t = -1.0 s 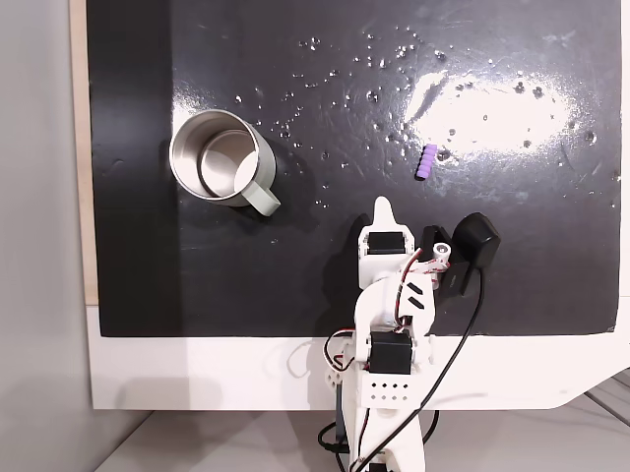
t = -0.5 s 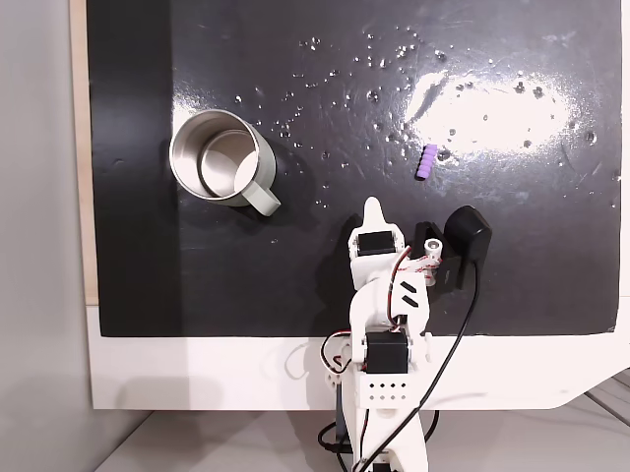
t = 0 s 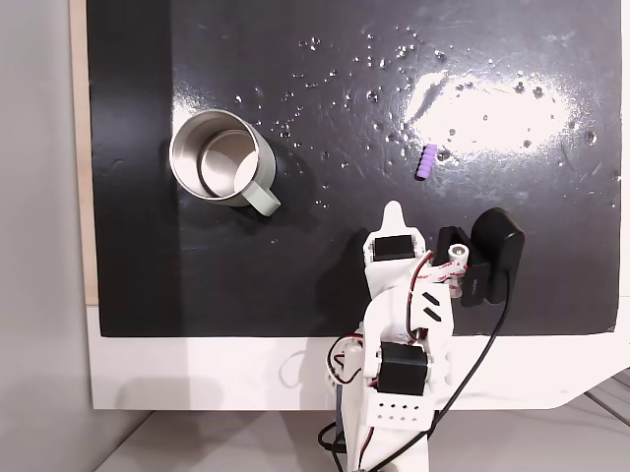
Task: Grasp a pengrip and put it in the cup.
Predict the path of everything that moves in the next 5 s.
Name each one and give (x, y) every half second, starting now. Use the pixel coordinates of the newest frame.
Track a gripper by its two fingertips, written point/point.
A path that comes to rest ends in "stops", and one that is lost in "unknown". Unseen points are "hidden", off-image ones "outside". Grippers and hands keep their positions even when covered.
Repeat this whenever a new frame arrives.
gripper: (400, 209)/(400, 209) (435, 185)/(435, 185) (458, 158)/(458, 158) (433, 174)/(432, 173) (453, 160)/(422, 141) (435, 167)/(406, 152) (435, 169)/(413, 157) (436, 167)/(435, 167) (439, 122)/(438, 122) (327, 97)/(327, 97) (233, 137)/(233, 136)

